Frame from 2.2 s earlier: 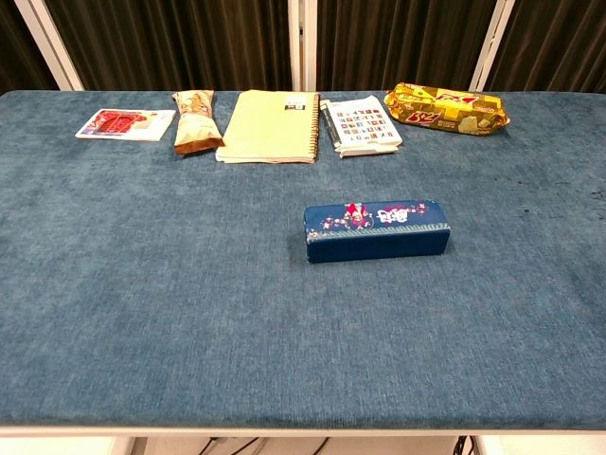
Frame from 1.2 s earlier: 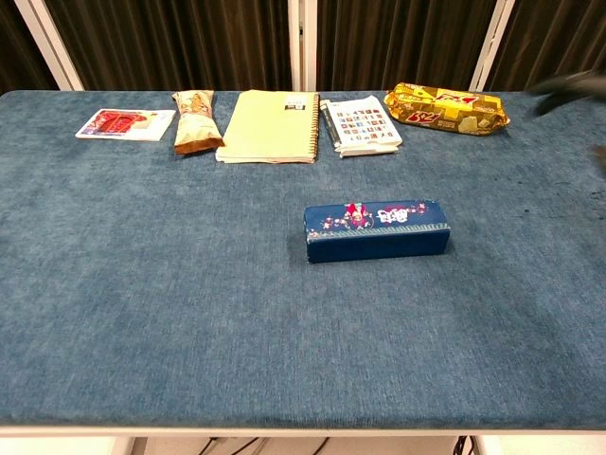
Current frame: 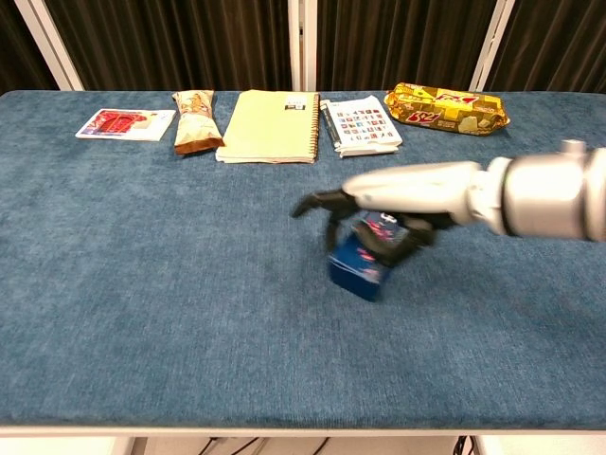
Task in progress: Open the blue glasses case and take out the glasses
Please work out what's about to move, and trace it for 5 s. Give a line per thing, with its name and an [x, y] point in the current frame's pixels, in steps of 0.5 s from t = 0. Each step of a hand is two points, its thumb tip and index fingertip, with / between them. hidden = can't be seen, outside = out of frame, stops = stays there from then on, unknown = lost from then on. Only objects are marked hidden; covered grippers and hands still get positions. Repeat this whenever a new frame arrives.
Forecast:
blue glasses case: [381, 242] [435, 227] [446, 223] [442, 224] [438, 225] [438, 224] [435, 222] [429, 217] [421, 211] [415, 207] [403, 197]
wire-frame glasses: hidden hidden hidden hidden hidden hidden hidden [436, 224] [436, 224] [423, 219] [396, 204]
white and black robot hand: [356, 227]/[330, 249] [469, 206]/[440, 221] [457, 203]/[429, 198] [443, 219]/[415, 196] [462, 227]/[428, 195] [461, 224]/[432, 198] [448, 208]/[422, 191] [428, 189]/[399, 167] [439, 206]/[386, 123] [421, 237]/[370, 143] [349, 188]/[314, 107]

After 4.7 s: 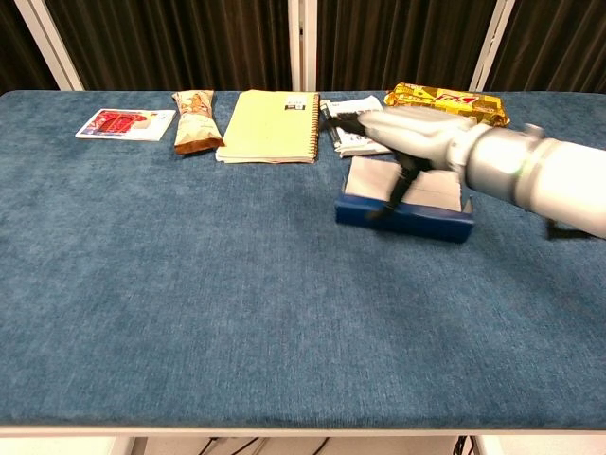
blue glasses case: [405, 201] [401, 194] [401, 194] [401, 195] [373, 226] [374, 228] [379, 230] [384, 245] [385, 248] [385, 248] [395, 228]
wire-frame glasses: [404, 212] [391, 198] [391, 198] [389, 200] [347, 209] [348, 209] [353, 209] [365, 218] [367, 220] [367, 220] [368, 202]
white and black robot hand: [368, 218]/[323, 125] [336, 168]/[309, 95] [437, 170]/[402, 182] [447, 202]/[411, 215] [349, 207]/[317, 227] [318, 176]/[293, 166] [367, 171]/[349, 173] [403, 202]/[373, 184] [392, 211]/[356, 191] [385, 210]/[352, 195] [371, 188]/[351, 180]

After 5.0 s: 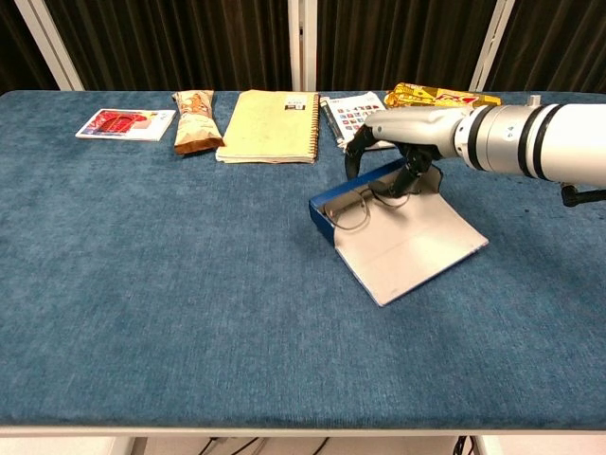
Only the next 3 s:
blue glasses case: [395, 228] [364, 187] [360, 196] stops
wire-frame glasses: [368, 202] [354, 171] [369, 226] [374, 241] [374, 241] [377, 240] [336, 237]
white and black robot hand: [371, 188]/[351, 180] [353, 146]/[335, 130] [350, 161]/[330, 135] [368, 193]/[342, 152] [377, 234]/[354, 206] [377, 236]/[369, 229] [340, 230]/[333, 230]

